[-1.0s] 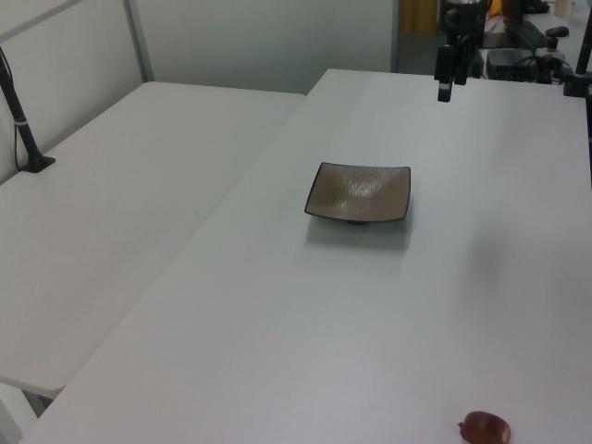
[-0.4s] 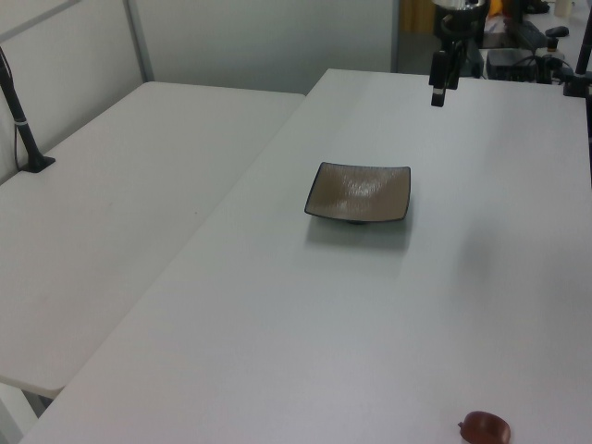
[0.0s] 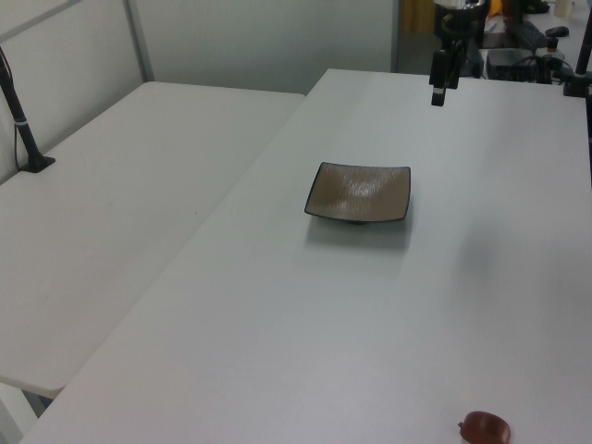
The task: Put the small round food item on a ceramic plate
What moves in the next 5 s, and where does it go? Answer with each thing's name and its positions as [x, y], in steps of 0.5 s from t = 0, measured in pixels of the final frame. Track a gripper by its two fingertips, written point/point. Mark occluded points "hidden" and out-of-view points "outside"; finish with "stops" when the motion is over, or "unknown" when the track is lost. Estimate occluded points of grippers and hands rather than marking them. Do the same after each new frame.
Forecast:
small reddish-brown round fruit: [485, 429] [485, 429] [485, 429] [485, 429] [485, 429] [484, 429] [475, 420] [458, 357] [445, 256] [412, 188] [390, 161]
gripper: [450, 89]/[437, 105] [445, 111]/[435, 128] [440, 174]/[431, 195] [450, 267]/[445, 296] [482, 356]/[486, 397] [488, 400]/outside [476, 420]/[478, 440] [453, 354]/[454, 373] [441, 253]/[445, 269] [413, 187]/[413, 199] [392, 157]/[388, 168]

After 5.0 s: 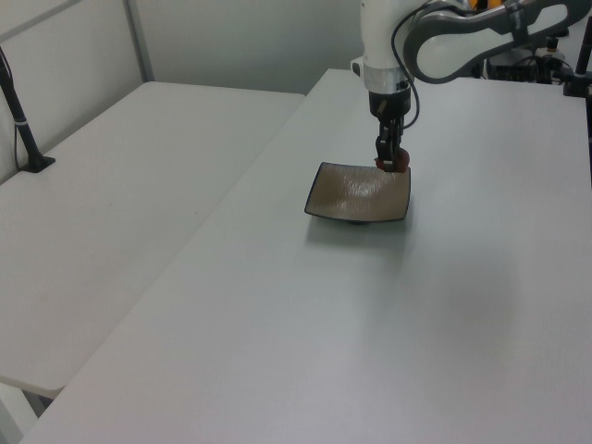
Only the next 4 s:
small reddish-brown round fruit: [392, 160] [366, 171] [361, 187] stops
gripper: [394, 159]/[390, 170] [367, 169]/[360, 180] [362, 166]/[346, 186] [401, 142]/[385, 164] [443, 139]/[431, 164] [463, 109]/[451, 128] [464, 104]/[452, 122] [456, 100]/[443, 117] [456, 103]/[443, 120]

